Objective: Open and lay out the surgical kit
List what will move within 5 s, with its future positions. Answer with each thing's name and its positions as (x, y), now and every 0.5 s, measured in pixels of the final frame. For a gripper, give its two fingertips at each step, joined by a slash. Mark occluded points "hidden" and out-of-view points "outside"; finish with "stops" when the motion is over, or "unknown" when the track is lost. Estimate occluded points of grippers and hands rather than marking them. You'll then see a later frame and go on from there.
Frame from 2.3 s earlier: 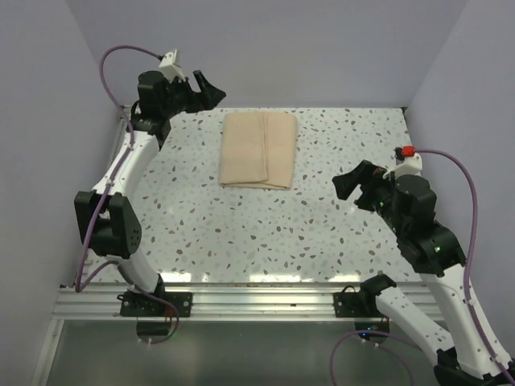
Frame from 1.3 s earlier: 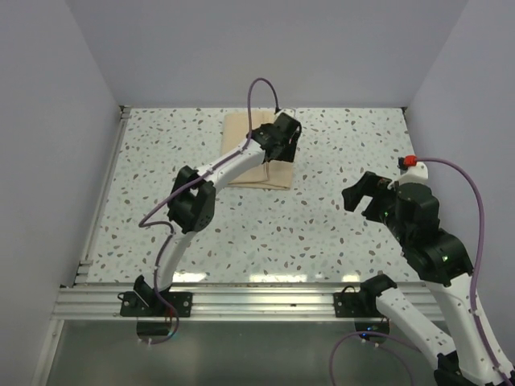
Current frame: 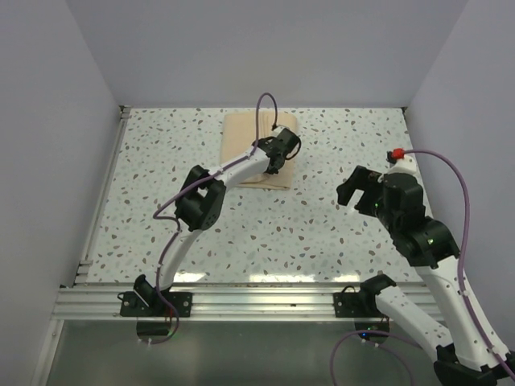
beige wrap cloth: (257, 150) (246, 148) (238, 149) (236, 151) (237, 151) (239, 152) (259, 154) stops
robot's left gripper: (261, 167)/(263, 168) (235, 141)/(235, 141) (163, 164)/(188, 159) (167, 180)/(193, 175) (172, 187)/(197, 182) (176, 189)/(199, 184) (182, 178)/(204, 175) (192, 187)/(215, 185) (191, 188)/(214, 186) (186, 196)/(210, 193) (185, 200)/(209, 197)
robot's right gripper: (339, 187)/(367, 194) (314, 163)/(341, 168) (247, 142)/(272, 142) (232, 169)/(252, 167) (248, 175)/(249, 174) (278, 173)/(278, 173) (319, 184)/(345, 188) (323, 163)/(349, 170) (325, 137)/(343, 147) (328, 129)/(343, 138) (338, 133)/(342, 135)

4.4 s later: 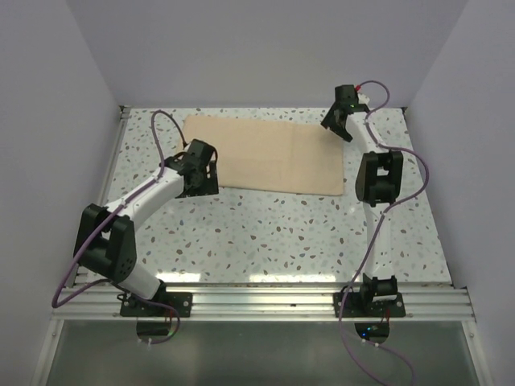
beige wrap cloth: (262, 154) (262, 154) (262, 155) (263, 155) (261, 155) (256, 175) (250, 200) stops
robot's left gripper: (187, 195)/(211, 193) (185, 200)/(209, 197) (185, 200)/(209, 197) (187, 196)/(210, 193) (188, 188)/(212, 185) (182, 152)/(208, 147) (185, 147)/(210, 139) (184, 153)/(210, 145) (163, 153)/(185, 145) (170, 150)/(185, 144) (179, 152)/(179, 152)
robot's right gripper: (328, 129)/(344, 138) (335, 131)/(344, 137) (341, 134)/(341, 134) (345, 126)/(345, 126) (325, 131)/(325, 131) (303, 195)/(303, 195) (334, 255)/(337, 255) (315, 231)/(345, 232) (330, 169)/(352, 183) (334, 147)/(352, 160) (336, 145)/(348, 154)

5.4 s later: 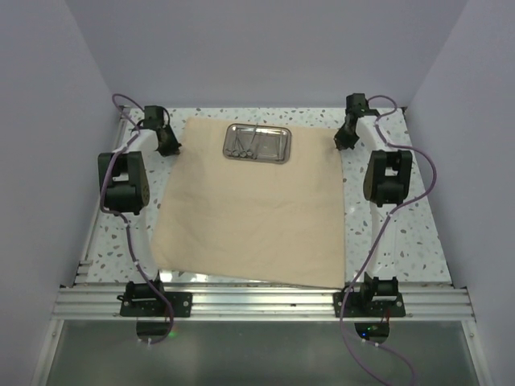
slim steel scalpel handle: (253, 136) (250, 136) (250, 136) (250, 136) (250, 136) (250, 136) (250, 136) (250, 137) (247, 139) (234, 138) (214, 195)
robot's left gripper: (179, 153)/(179, 153) (168, 159)/(168, 159) (160, 138)/(176, 130) (222, 114)/(235, 112) (249, 127)/(261, 125) (248, 127)/(259, 126) (247, 128)/(255, 128) (248, 132)/(249, 132) (250, 134)/(251, 134) (245, 102)/(245, 102) (214, 197)/(215, 197)
robot's right gripper: (338, 149)/(338, 149) (334, 143)/(334, 143) (331, 147)/(350, 157) (340, 174)/(361, 186) (345, 193)/(367, 206) (345, 198)/(367, 210) (343, 199)/(365, 210) (344, 202)/(366, 213) (341, 201)/(363, 212) (339, 200)/(360, 211) (333, 197)/(355, 206)

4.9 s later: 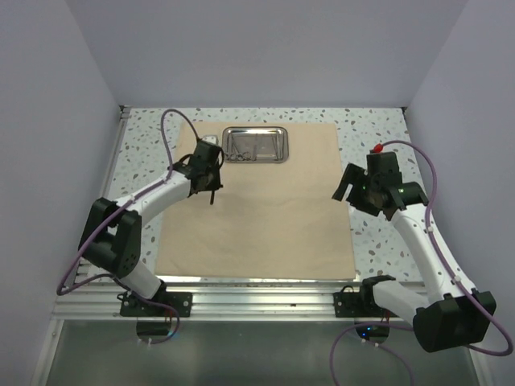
slim steel scalpel handle: (213, 189) (217, 213) (217, 218) stops
slim steel scalpel handle: (255, 146) (255, 146) (255, 146) (255, 146) (255, 146) (255, 146) (255, 146) (255, 147) (253, 147) (250, 143) (232, 169)
robot's left gripper: (216, 184)/(216, 184) (210, 205)/(223, 203) (234, 151)/(247, 151) (254, 142)/(262, 142) (252, 132)/(259, 131) (253, 131)/(258, 131) (253, 136)/(255, 136) (253, 138)/(253, 138) (253, 138)/(253, 138) (254, 126)/(254, 126) (224, 147)/(224, 147)
robot's right gripper: (334, 197)/(356, 206) (332, 198)/(355, 206) (335, 199)/(359, 206) (342, 197)/(367, 204) stops

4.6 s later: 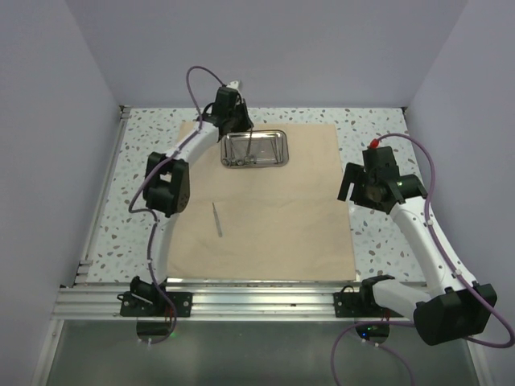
slim steel scalpel handle: (249, 142) (230, 173) (210, 204) (208, 217) (210, 219) stops
robot's left gripper: (252, 126)/(252, 126) (222, 151)/(222, 151) (206, 190)/(206, 190) (209, 197)/(211, 197) (228, 153)/(232, 153) (255, 137)/(260, 137) (264, 136)/(270, 136) (259, 135)/(264, 136) (260, 115)/(266, 115) (253, 123)/(259, 123) (252, 139)/(258, 140)
robot's right gripper: (342, 197)/(367, 203) (340, 197)/(365, 203) (338, 202)/(363, 208) (339, 207)/(364, 213) (342, 207)/(368, 213) (347, 207)/(374, 213) (348, 207)/(375, 212) (347, 207)/(374, 211) stops

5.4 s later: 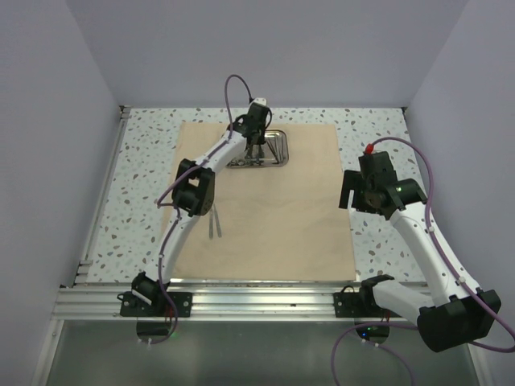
robot's left gripper: (254, 139)/(259, 140) (249, 140)/(253, 140) (251, 141)/(252, 142) (252, 142)/(252, 142) (249, 145)/(249, 145) (247, 139)/(247, 139) (243, 148)/(249, 148) (241, 153)/(246, 154) (248, 159)/(253, 160) (245, 168)/(254, 168) (249, 166)/(256, 166)
robot's right gripper: (345, 204)/(372, 207) (344, 203)/(372, 207) (343, 204)/(370, 208) (343, 206)/(370, 210) (340, 206)/(367, 211) (340, 206)/(366, 211) (339, 206)/(365, 212) (338, 207)/(364, 213) (337, 211)/(363, 217) stops

